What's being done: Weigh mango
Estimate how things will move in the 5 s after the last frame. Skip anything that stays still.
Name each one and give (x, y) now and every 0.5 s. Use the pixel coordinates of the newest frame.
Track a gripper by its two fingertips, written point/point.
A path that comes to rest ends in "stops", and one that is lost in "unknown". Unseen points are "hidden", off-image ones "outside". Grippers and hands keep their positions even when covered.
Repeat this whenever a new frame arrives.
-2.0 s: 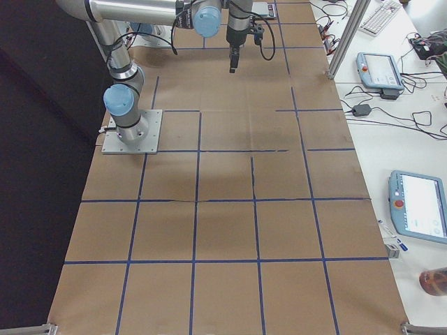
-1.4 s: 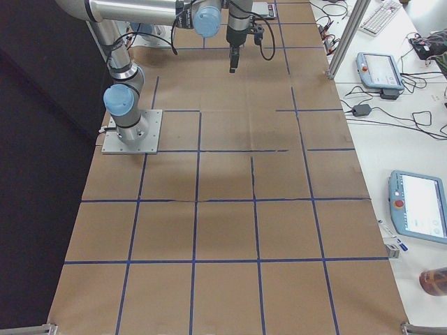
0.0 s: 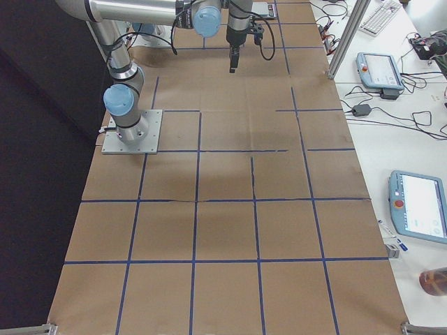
robot's left gripper: outside/(248, 0) outside outside outside outside outside outside outside outside outside (257, 2)/(257, 6)

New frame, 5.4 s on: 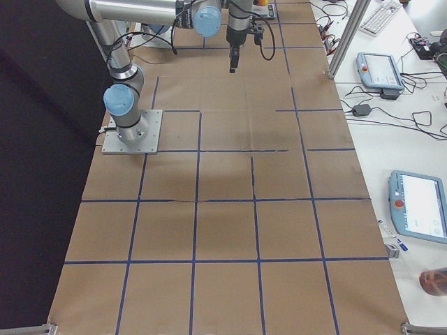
robot's left gripper: (257, 5)/(257, 9) (259, 6)/(258, 10) (258, 6)/(257, 11) outside/(256, 3) outside outside/(247, 5) outside/(249, 5) outside/(244, 7) stops

